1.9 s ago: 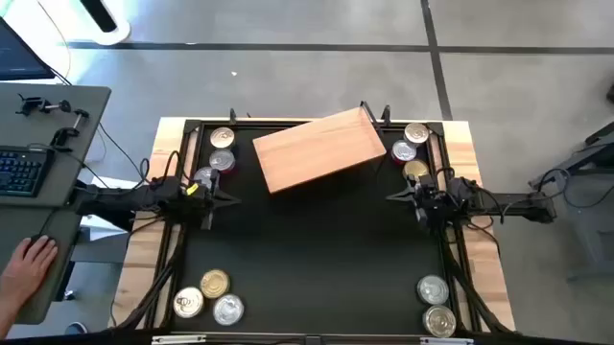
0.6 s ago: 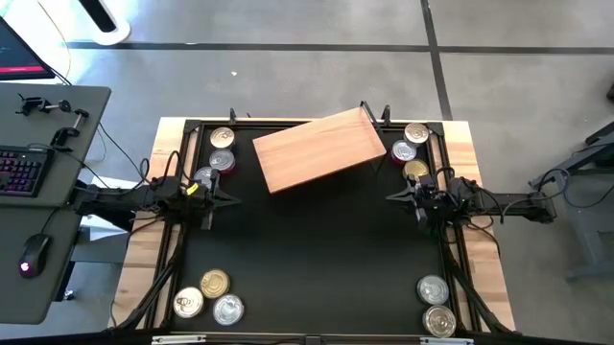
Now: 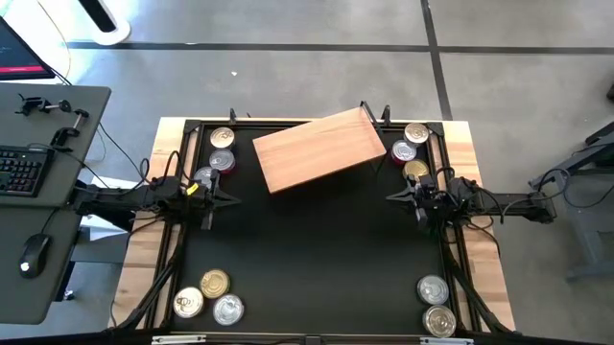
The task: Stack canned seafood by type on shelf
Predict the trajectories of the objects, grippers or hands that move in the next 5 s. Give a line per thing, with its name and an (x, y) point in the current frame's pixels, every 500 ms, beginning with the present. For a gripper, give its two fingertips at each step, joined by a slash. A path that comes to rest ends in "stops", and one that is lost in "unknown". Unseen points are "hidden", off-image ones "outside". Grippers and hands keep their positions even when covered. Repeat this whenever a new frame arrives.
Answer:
silver seafood can: (433, 290) (433, 290) (433, 290) (433, 290) (433, 290) (433, 290) (434, 291) (390, 267) (363, 252) stops
left gripper: (241, 200)/(241, 202) (241, 200)/(241, 202) (241, 200)/(241, 202) (241, 200)/(241, 202) (241, 200)/(241, 202) (241, 200)/(241, 202) (241, 200)/(241, 202) (241, 200)/(241, 202) (253, 203)/(253, 205) (283, 211)/(282, 213) (312, 218)/(312, 221)
right gripper: (386, 197)/(386, 199) (386, 197)/(386, 199) (386, 197)/(386, 199) (393, 189)/(393, 191) (396, 229)/(404, 235) (418, 298)/(442, 282) (421, 298)/(444, 284) (377, 267)/(400, 261) (354, 247)/(376, 248) (362, 241)/(379, 248) (369, 235)/(382, 248)

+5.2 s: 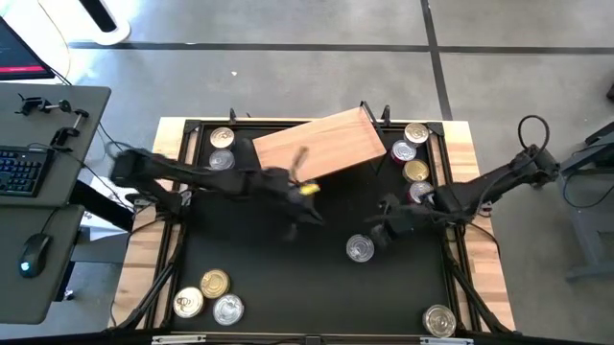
silver seafood can: (360, 248) (360, 248) (360, 248) (359, 250) (357, 254) (368, 265) (371, 273) (374, 281) hidden hidden hidden
left gripper: (324, 221)/(323, 224) (339, 228)/(335, 236) (355, 234)/(347, 249) (362, 239)/(353, 257) (359, 242)/(349, 260) (357, 236)/(347, 255) (333, 233)/(323, 252) (309, 231)/(299, 248) (304, 237)/(295, 255) (295, 225)/(287, 241) (310, 225)/(303, 242)
right gripper: (372, 233)/(384, 248) (370, 236)/(380, 251) (369, 239)/(376, 254) (363, 241)/(370, 257) (354, 247)/(363, 261) (363, 258)/(375, 267) (366, 264)/(376, 279) (370, 271)/(377, 291) (369, 269)/(379, 290) (368, 254)/(380, 273) (375, 251)/(384, 270)

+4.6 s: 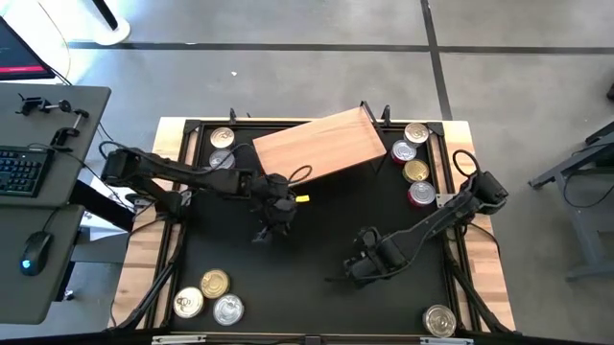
silver seafood can: hidden hidden (377, 258) (376, 258) (375, 258) (369, 258) (356, 258) (342, 262) (331, 267) (327, 270) hidden
left gripper: (293, 221)/(285, 238) (315, 226)/(307, 242) (337, 231)/(329, 247) (352, 238)/(345, 254) (368, 245)/(360, 262) (371, 247)/(363, 265) (362, 238)/(353, 255) (333, 226)/(327, 238) (294, 217)/(292, 221) (283, 216)/(283, 219) (266, 197)/(266, 200)
right gripper: (367, 250)/(380, 269) (377, 251)/(385, 270) (386, 252)/(390, 270) (382, 251)/(388, 269) (378, 250)/(385, 269) (373, 250)/(380, 269) (373, 255)/(381, 273) (360, 257)/(368, 275) (335, 259)/(344, 274) (326, 261)/(334, 277) (328, 253)/(335, 269)

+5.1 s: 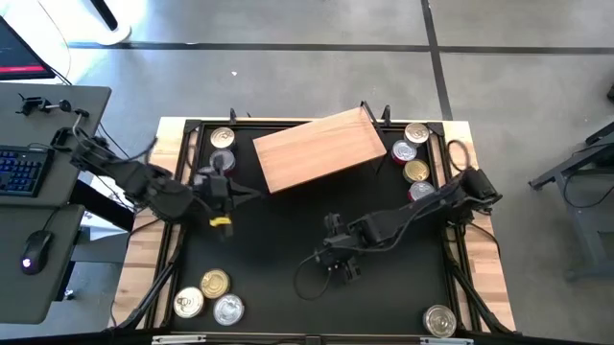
silver seafood can: hidden (353, 151) hidden hidden hidden hidden hidden (356, 126) stops
left gripper: (262, 193)/(262, 196) (253, 187)/(253, 190) (254, 190)/(254, 192) (255, 193)/(255, 195) (255, 193)/(255, 195) (255, 193)/(255, 195) (255, 194)/(255, 196) (253, 201)/(253, 204) (246, 228)/(241, 234) (230, 286)/(207, 286) (227, 285)/(205, 293)
right gripper: (328, 251)/(336, 266) (350, 143)/(352, 162) (353, 128)/(353, 148) (355, 117)/(354, 137) (355, 117)/(354, 138) (356, 115)/(355, 138) (356, 113)/(355, 140) (355, 113)/(353, 141) (353, 135)/(350, 160) (359, 202)/(361, 209) (361, 239)/(363, 241)

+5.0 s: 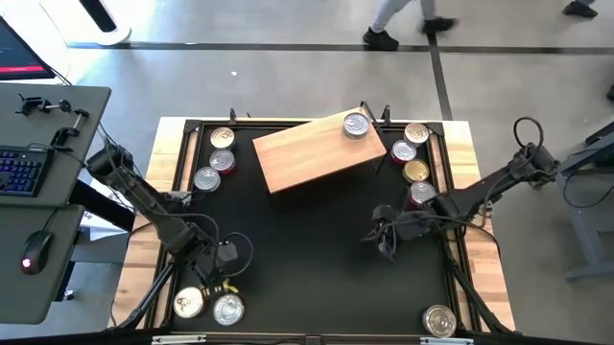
gold seafood can: (215, 284) (245, 277) (275, 270) (305, 263) (315, 262) (326, 261) (334, 259) stops
left gripper: (227, 285)/(205, 293) (256, 274)/(236, 287) (284, 264)/(266, 280) (313, 254)/(296, 273) (321, 252)/(307, 272) (329, 249)/(318, 272) (335, 247)/(327, 271) stops
right gripper: (361, 239)/(363, 241) (359, 237)/(361, 240) (358, 235)/(359, 238) (357, 233)/(358, 236) (349, 238)/(353, 247) (341, 243)/(348, 259) (334, 247)/(344, 268) stops

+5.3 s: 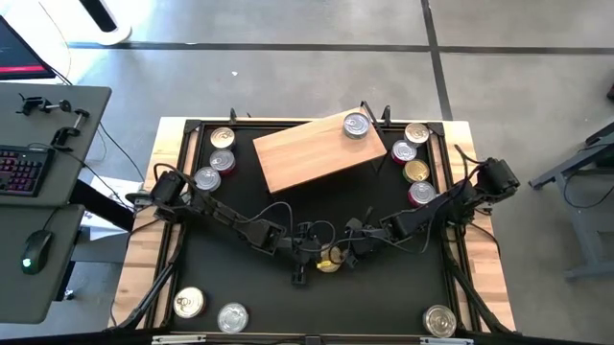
left gripper: (331, 247)/(324, 269) (331, 247)/(322, 266) (323, 233)/(317, 251) (289, 224)/(287, 231) (277, 218)/(276, 222) (270, 213)/(270, 217) (264, 208)/(264, 211) (270, 199)/(270, 201) (273, 197)/(273, 199) stops
right gripper: (331, 247)/(341, 266) (332, 244)/(339, 263) (337, 237)/(355, 251) (330, 242)/(349, 253) (327, 246)/(346, 256) (324, 250)/(344, 259) (320, 254)/(342, 263) (322, 254)/(344, 262) (323, 261)/(344, 266) (324, 266)/(344, 268) (325, 269)/(342, 267)

